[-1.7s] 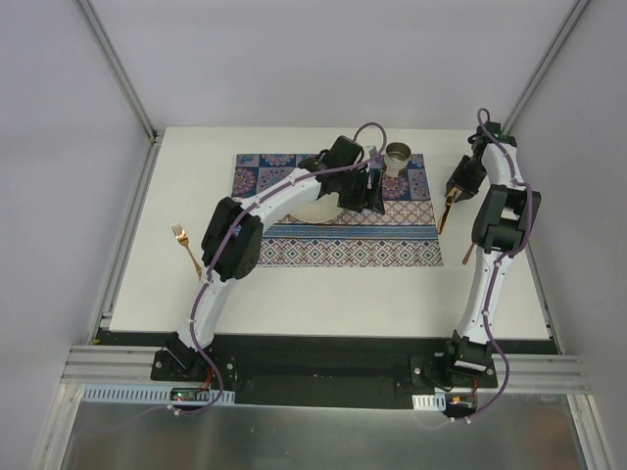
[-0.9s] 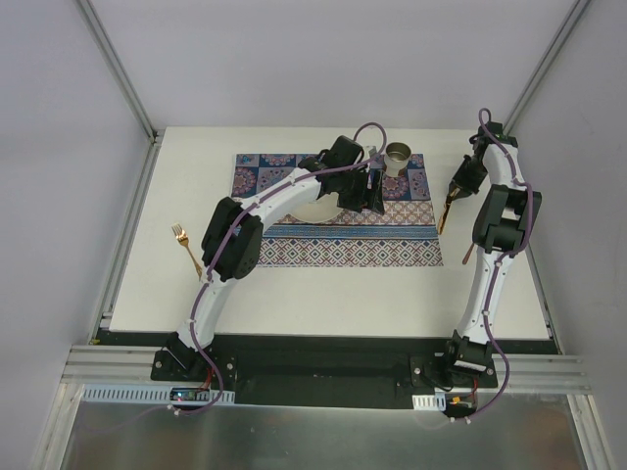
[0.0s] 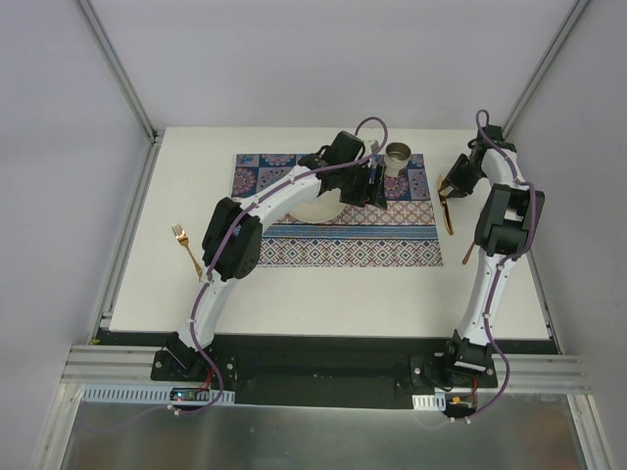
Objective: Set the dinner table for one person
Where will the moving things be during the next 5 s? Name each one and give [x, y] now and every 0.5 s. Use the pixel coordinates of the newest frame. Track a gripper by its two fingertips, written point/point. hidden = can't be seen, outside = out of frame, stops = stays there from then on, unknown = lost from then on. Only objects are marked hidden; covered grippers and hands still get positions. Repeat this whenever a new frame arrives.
robot's left gripper: [367, 206]/[387, 207] [365, 209]/[385, 211] [365, 209]/[385, 211] [375, 211]/[394, 213] [406, 239]/[423, 246] [408, 239]/[428, 245] [409, 237]/[429, 241] [404, 238]/[424, 243] [391, 239]/[410, 246] [384, 234]/[403, 243] [384, 234]/[403, 243]
robot's right gripper: [440, 192]/[447, 197] [440, 198]/[440, 199] [438, 202]/[438, 202] [437, 207]/[437, 207] [439, 207]/[441, 208] [442, 211]/[444, 213] [437, 224]/[445, 230] [441, 229]/[450, 235] [434, 206]/[452, 213] [442, 207]/[461, 209] [446, 212]/[465, 214]

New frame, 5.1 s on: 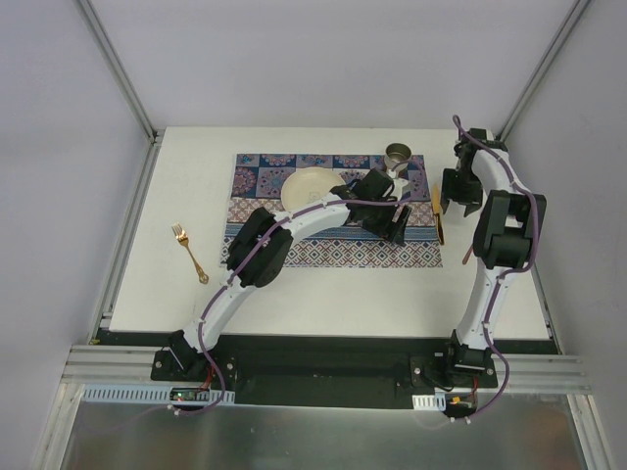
robot's right gripper: [446, 213]/[465, 215] [441, 226]/[459, 229] [434, 224]/[452, 227] [432, 226]/[447, 229] [434, 228]/[445, 230] [435, 228]/[443, 229] [440, 229]/[443, 230] [440, 229]/[443, 229] [439, 223]/[441, 224] [438, 222]/[439, 223] [437, 214]/[441, 215]

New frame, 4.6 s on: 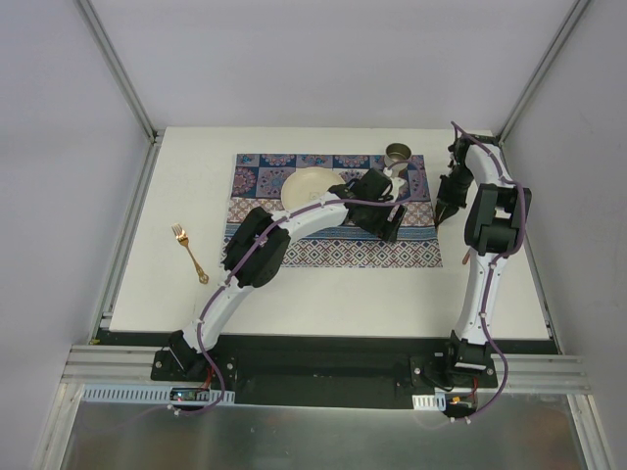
robot's right gripper: [438, 222]/[440, 223] [437, 214]/[441, 216] [436, 213]/[445, 217] [438, 212]/[443, 215] [441, 212]/[441, 212] [440, 207]/[443, 208] [437, 203]/[441, 206] [434, 201]/[441, 207] [437, 204]/[440, 206] stops

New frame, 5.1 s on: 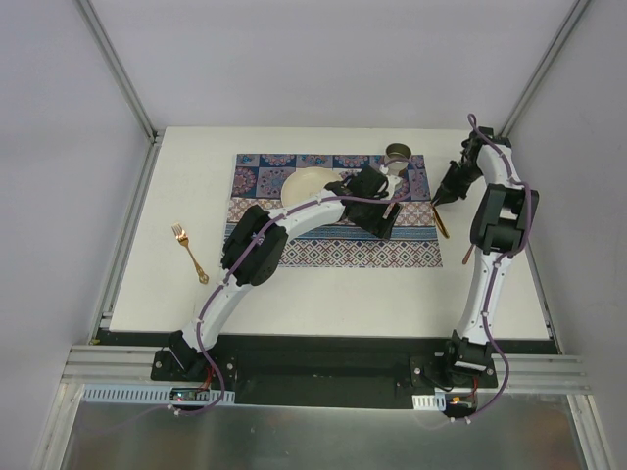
gold knife: [439, 219] [439, 219] [439, 219] [439, 219] [439, 219] [439, 219] [439, 219] [441, 216] [453, 204] [457, 197] [457, 197]
robot's left gripper: [370, 227]/[389, 238] [370, 228]/[389, 238] [365, 228]/[385, 239] [363, 220]/[383, 232] [361, 219]/[380, 231] [360, 219]/[380, 232] [359, 218]/[379, 231] [348, 206]/[370, 218] stops
robot's right gripper: [433, 202]/[435, 204] [424, 197]/[426, 198] [418, 199]/[419, 200] [427, 204]/[428, 205] [437, 218]/[438, 219] [441, 217]/[442, 217] [431, 215]/[431, 215] [435, 217]/[435, 217] [452, 206]/[452, 207] [458, 202]/[461, 205] [452, 196]/[460, 202]

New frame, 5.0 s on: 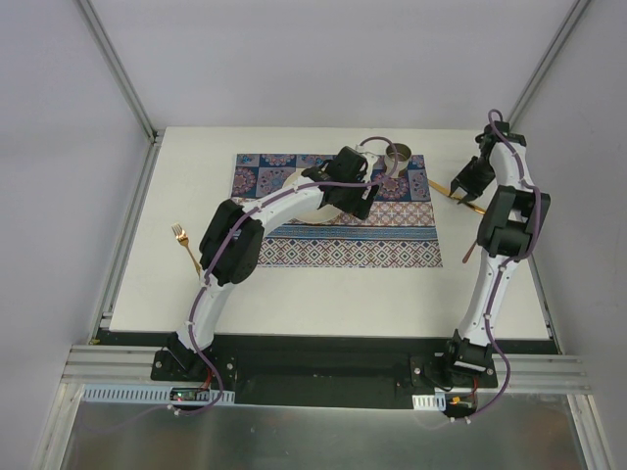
copper spoon: [483, 229] [483, 229] [483, 229] [483, 229] [484, 229] [483, 227] [478, 220] [475, 220] [475, 219] [473, 215] [471, 211]
robot's left gripper: [345, 204]/[368, 216] [346, 202]/[369, 213] [344, 199]/[366, 209] [335, 186]/[359, 194] [337, 181]/[361, 188] [335, 177]/[358, 184] [334, 177]/[358, 184] [335, 178]/[358, 184] [336, 178]/[359, 184] [337, 179]/[361, 185] [341, 183]/[363, 189]
robot's right gripper: [452, 197]/[460, 202] [473, 200]/[482, 207] [492, 207]/[503, 216] [496, 208]/[507, 219] [494, 208]/[505, 219] [492, 209]/[502, 220] [495, 214]/[499, 218] [494, 212]/[499, 218] [495, 214]/[497, 215] [493, 211]/[493, 211] [489, 215]/[489, 215]

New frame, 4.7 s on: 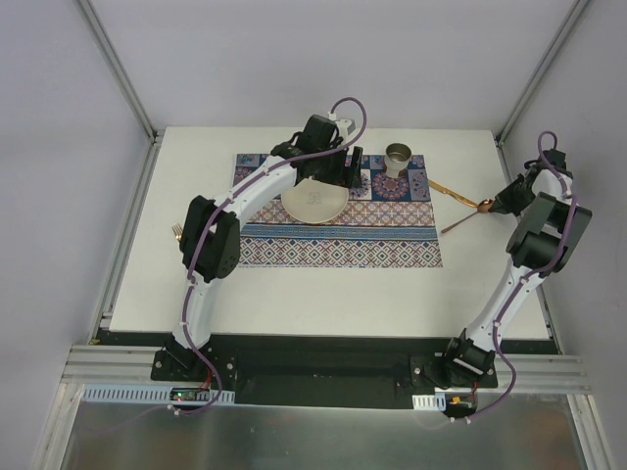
copper spoon: [472, 214] [469, 209] [444, 208] [399, 218] [377, 222] [374, 216] [373, 213] [368, 219] [365, 220] [364, 217] [365, 213]
robot's left gripper: [338, 180]/[361, 185] [341, 192]/[364, 198] [342, 207]/[365, 214] [340, 195]/[364, 204] [338, 193]/[362, 202] stops
robot's right gripper: [492, 210]/[492, 210] [488, 215]/[488, 215] [474, 201]/[474, 201] [412, 205]/[412, 205] [390, 202]/[390, 202] [386, 194]/[386, 194] [385, 193]/[385, 193] [379, 198]/[379, 198] [375, 200]/[375, 200] [375, 198]/[375, 198] [376, 194]/[376, 194]

